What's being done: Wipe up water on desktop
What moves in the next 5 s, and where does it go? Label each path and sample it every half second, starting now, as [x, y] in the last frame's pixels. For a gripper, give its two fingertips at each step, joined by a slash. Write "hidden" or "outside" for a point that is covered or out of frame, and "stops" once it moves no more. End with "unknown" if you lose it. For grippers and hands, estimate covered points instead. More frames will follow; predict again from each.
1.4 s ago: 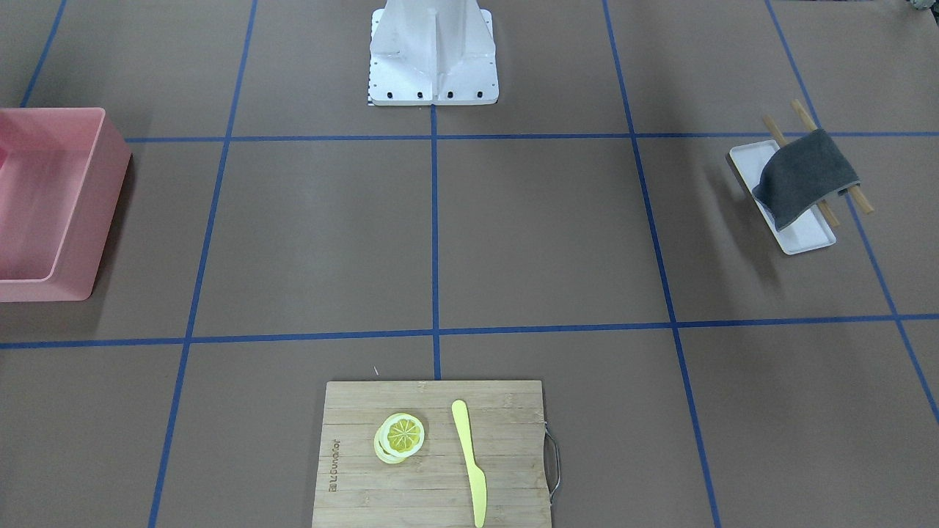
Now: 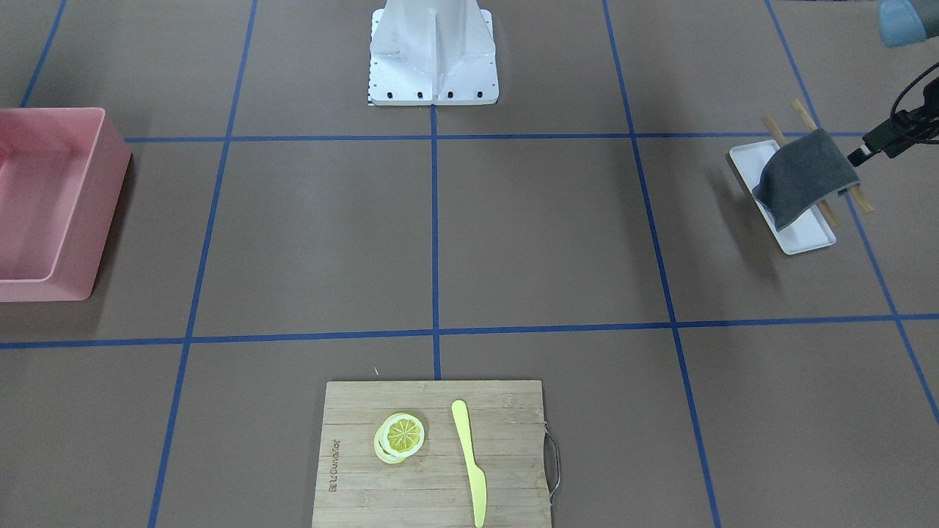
dark grey cloth: [804, 176] [804, 176] [804, 176] [801, 176] [794, 178] [787, 180] [692, 183] [561, 186] [430, 189] [418, 180] [417, 170]
robot's left gripper: [885, 156]/[851, 163] [848, 151]/[818, 158] [840, 152]/[819, 158] [832, 155]/[826, 157] [830, 150]/[828, 151] [824, 149]/[823, 149] [671, 165]/[670, 165] [484, 173]/[483, 174] [419, 162]/[418, 163] [403, 148]/[402, 149] [405, 146]/[401, 147]
robot's right gripper: outside outside outside outside outside outside [131, 207]/[80, 229] [352, 168]/[300, 196] [434, 135]/[384, 164] [435, 138]/[397, 162] [418, 144]/[414, 147]

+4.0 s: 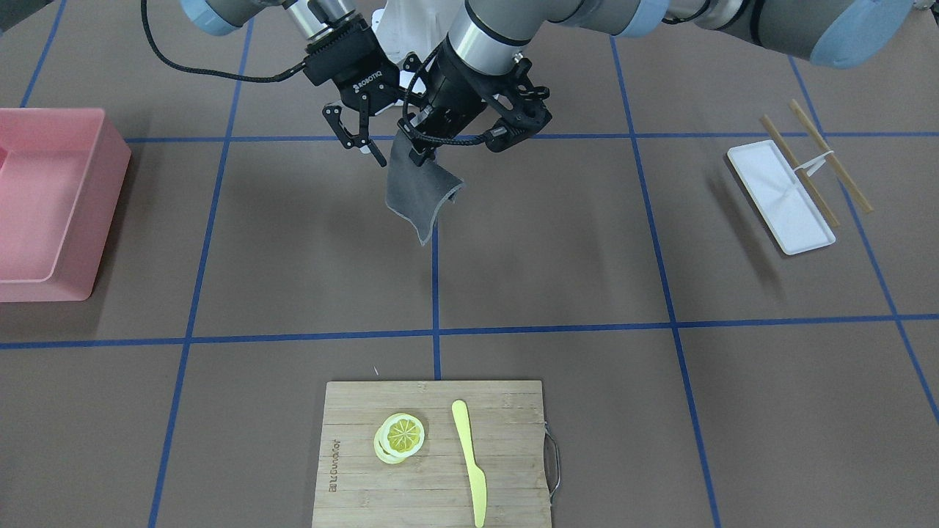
dark grey cloth: [420, 189] [418, 179] [417, 169] [406, 168] [403, 174] [406, 183] [409, 192] [364, 197] [284, 199] [257, 200] [324, 198]
robot's left gripper: [417, 161]/[416, 161] [403, 148]/[401, 148] [406, 145]/[402, 147] [495, 170]/[456, 186] [567, 209]/[522, 230] [606, 228]/[561, 249] [668, 227]/[624, 248] [702, 229]/[660, 250] [732, 230]/[691, 249] [739, 224]/[697, 242] [739, 223]/[698, 241]
robot's right gripper: [435, 134]/[385, 164] [434, 139]/[399, 161] [417, 144]/[413, 146] [419, 143]/[416, 145] [351, 172]/[348, 173] [221, 174]/[217, 174] [350, 172]/[347, 172] [412, 181]/[409, 181] [258, 186]/[254, 186] [276, 187]/[273, 187] [399, 179]/[395, 178]

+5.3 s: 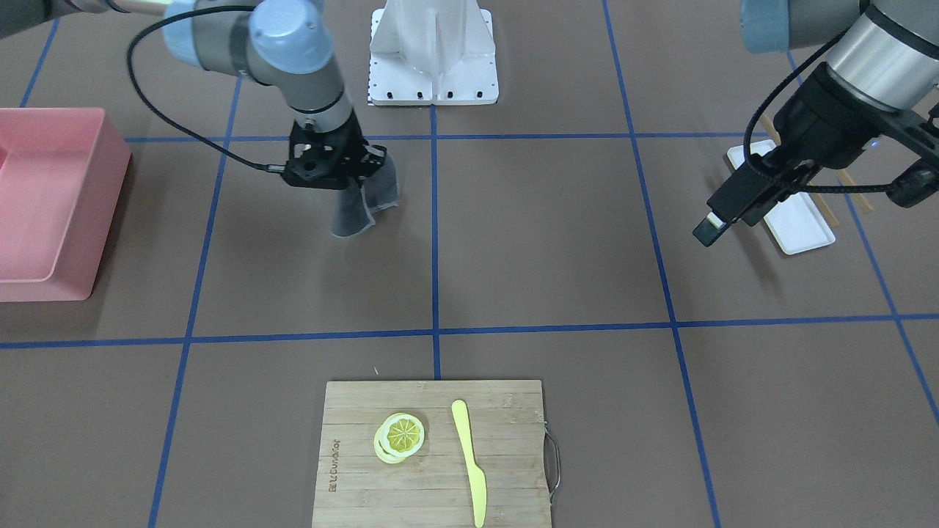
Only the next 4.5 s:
dark grey cloth: [364, 197] [166, 175] [31, 170] [24, 197] [18, 221] stops
robot's left gripper: [742, 224]/[700, 241] [747, 221]/[705, 237] [762, 222]/[721, 238] [901, 237]/[850, 246] outside outside outside outside outside outside
robot's right gripper: [357, 182]/[353, 182] [178, 164]/[174, 164] outside outside outside outside outside outside outside outside

